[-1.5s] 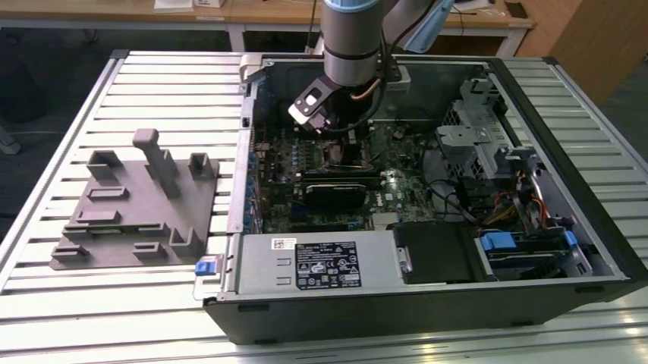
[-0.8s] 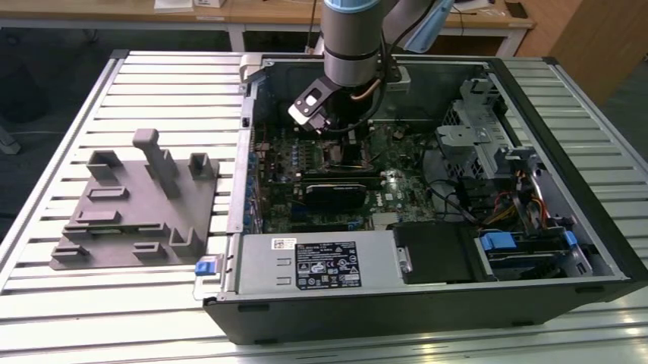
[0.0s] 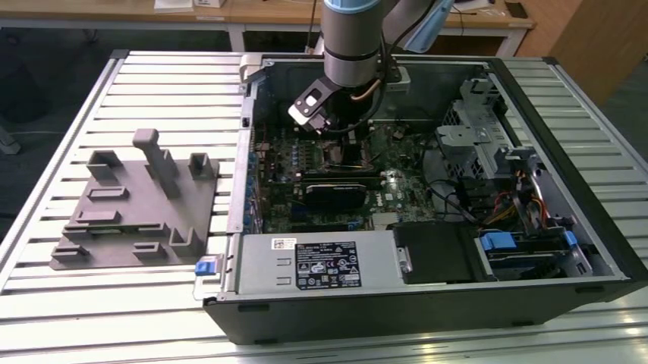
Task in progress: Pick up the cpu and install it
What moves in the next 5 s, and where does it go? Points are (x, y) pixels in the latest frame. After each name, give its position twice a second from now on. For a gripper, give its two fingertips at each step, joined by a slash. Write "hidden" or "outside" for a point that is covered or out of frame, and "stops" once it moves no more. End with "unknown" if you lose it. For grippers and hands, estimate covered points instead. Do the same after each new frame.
gripper: (345, 171)/(342, 151) (345, 171)/(342, 150) (345, 170)/(342, 150) (345, 170)/(342, 150) (345, 170)/(342, 149) (345, 167)/(342, 147) (346, 164)/(343, 144) (345, 160)/(343, 147) (345, 154)/(344, 151) stops

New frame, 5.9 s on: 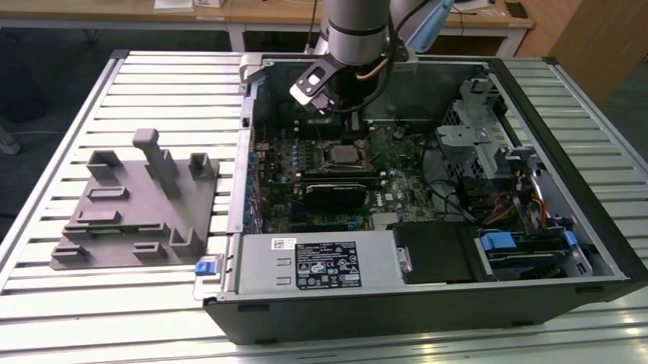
gripper: (346, 148)/(346, 148) (346, 146)/(346, 145) (346, 143)/(346, 143) (347, 141)/(347, 141) (347, 137)/(347, 137) (348, 132)/(348, 132) (349, 130)/(349, 130) (349, 133)/(349, 133) (350, 133)/(350, 133) (351, 131)/(351, 131) (355, 131)/(355, 130)

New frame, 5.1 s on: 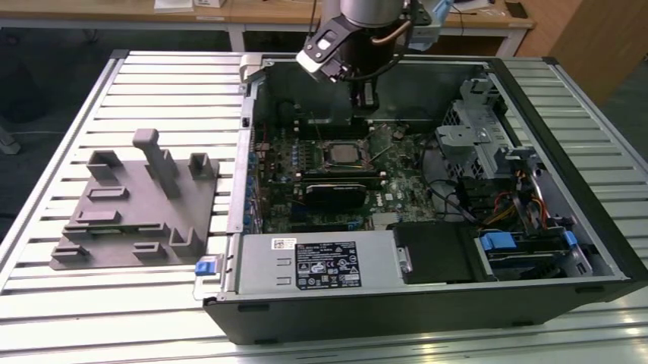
gripper: (356, 131)/(356, 130) (363, 131)/(363, 131) (367, 132)/(367, 132) (372, 134)/(372, 134) (374, 135)/(373, 135) (376, 135)/(376, 135) (381, 135)/(381, 135) (384, 135)/(384, 134) (386, 134)/(386, 134) (389, 134)/(389, 134) (392, 133)/(392, 133)

